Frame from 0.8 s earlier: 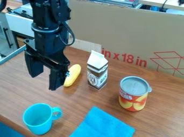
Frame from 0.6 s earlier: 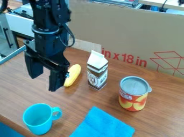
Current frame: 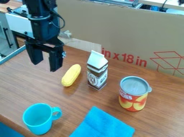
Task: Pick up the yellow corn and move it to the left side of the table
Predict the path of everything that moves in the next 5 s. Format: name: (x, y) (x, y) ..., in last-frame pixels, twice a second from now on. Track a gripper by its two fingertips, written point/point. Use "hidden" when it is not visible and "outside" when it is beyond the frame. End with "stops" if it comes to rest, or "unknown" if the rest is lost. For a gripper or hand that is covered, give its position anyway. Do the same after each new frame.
yellow toy corn: (71, 75) (71, 75) (71, 75) (71, 75) (71, 75) (69, 74) (67, 74) hidden hidden hidden (1, 80)
black robot gripper: (39, 63)/(54, 70) (43, 63)/(56, 68) (49, 64)/(62, 67) (52, 67)/(64, 70) (60, 70)/(73, 74) (61, 75)/(72, 78) (52, 79)/(62, 82) (31, 81)/(36, 85) (9, 84)/(10, 88) (0, 86)/(0, 91) (0, 87)/(3, 91)

